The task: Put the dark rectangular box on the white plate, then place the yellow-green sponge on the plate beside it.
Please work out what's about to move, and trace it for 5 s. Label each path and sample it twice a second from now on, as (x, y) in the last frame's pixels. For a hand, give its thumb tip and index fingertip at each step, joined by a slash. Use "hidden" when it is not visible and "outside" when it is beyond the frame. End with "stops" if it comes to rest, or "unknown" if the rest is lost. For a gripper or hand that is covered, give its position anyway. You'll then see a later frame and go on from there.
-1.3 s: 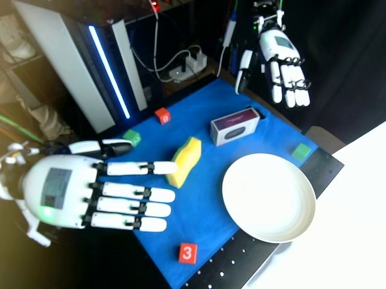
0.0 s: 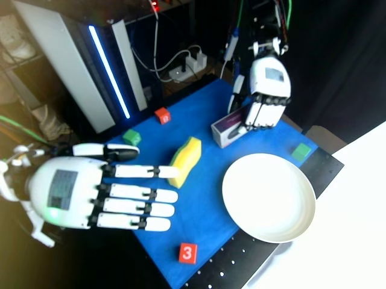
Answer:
dark purple and white rectangular box: (234, 126) (270, 137) (283, 158) (280, 185) (279, 202) stops
yellow-green sponge: (184, 162) (184, 162) (184, 162) (184, 162) (184, 162) (184, 162) (184, 162) (185, 162) (205, 155) (237, 148) (262, 154)
left robot hand: (139, 152)/(180, 172) (141, 152)/(181, 173) (144, 152)/(184, 173) (148, 152)/(188, 172) (150, 148)/(191, 166) (159, 144)/(203, 158) (169, 152)/(211, 162) (173, 159)/(206, 170) (192, 154)/(223, 166) (225, 150)/(258, 160) (250, 154)/(281, 164)
right robot hand: (230, 114)/(248, 128) (263, 121)/(297, 133) (274, 134)/(314, 153) (272, 151)/(312, 181) (262, 146)/(304, 178) (239, 105)/(282, 120) (230, 88)/(275, 92) (229, 86)/(277, 89) (229, 87)/(276, 90) (228, 88)/(275, 93) (226, 89)/(272, 95)

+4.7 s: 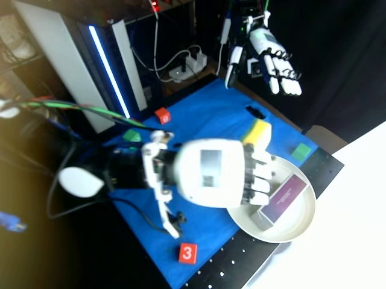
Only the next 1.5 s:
yellow-green sponge: (250, 148) (262, 162) (261, 174) (259, 177)
left robot hand: (239, 150)/(271, 159) (249, 150)/(294, 164) (236, 140)/(302, 158) (220, 134)/(287, 151)

